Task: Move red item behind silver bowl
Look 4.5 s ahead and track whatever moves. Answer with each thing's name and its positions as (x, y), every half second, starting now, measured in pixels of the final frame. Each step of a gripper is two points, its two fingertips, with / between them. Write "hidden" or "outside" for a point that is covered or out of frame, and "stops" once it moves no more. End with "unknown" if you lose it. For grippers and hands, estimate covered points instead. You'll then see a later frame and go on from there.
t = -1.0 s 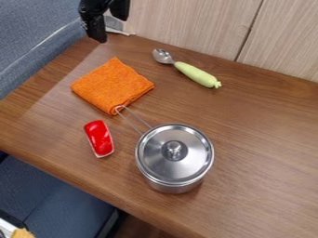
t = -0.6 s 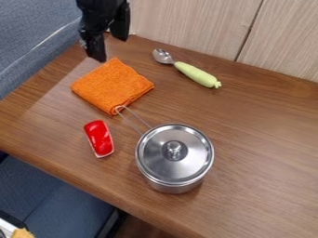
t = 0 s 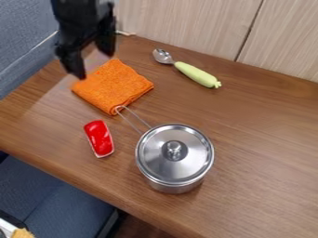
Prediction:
red and white toy sushi: (99, 139) (99, 139) (95, 141) (101, 137) (98, 131) (131, 74) (178, 75) (192, 96) (198, 105) (197, 104)
black robot gripper: (81, 78)/(108, 55) (69, 134)/(105, 114) (77, 155)/(114, 140) (88, 150)/(116, 140) (84, 145)/(112, 133) (117, 86)/(143, 73) (163, 86)/(189, 73) (178, 106)/(203, 95) (184, 115)/(208, 104) (181, 115)/(212, 104)

